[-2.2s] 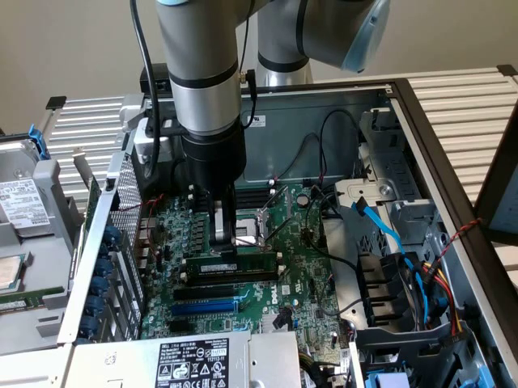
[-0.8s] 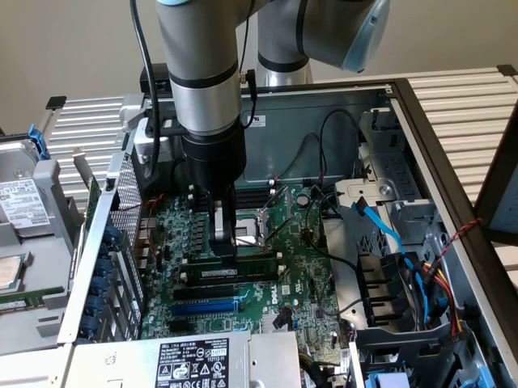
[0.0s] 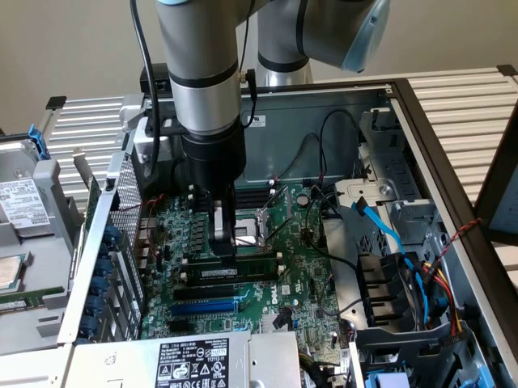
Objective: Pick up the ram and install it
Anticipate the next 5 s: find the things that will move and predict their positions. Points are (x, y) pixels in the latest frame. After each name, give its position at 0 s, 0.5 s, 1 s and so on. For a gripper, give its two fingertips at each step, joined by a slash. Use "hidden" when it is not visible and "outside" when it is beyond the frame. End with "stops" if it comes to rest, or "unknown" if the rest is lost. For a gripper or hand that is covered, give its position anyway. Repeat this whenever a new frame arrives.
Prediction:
black robot gripper: (228, 266)/(227, 254) (228, 262)/(227, 250) (227, 256)/(227, 246) (229, 253)/(228, 249) (230, 252)/(230, 248) (231, 252)/(230, 248) (231, 252)/(230, 248) (233, 253)/(232, 249) (233, 254)/(232, 250) stops

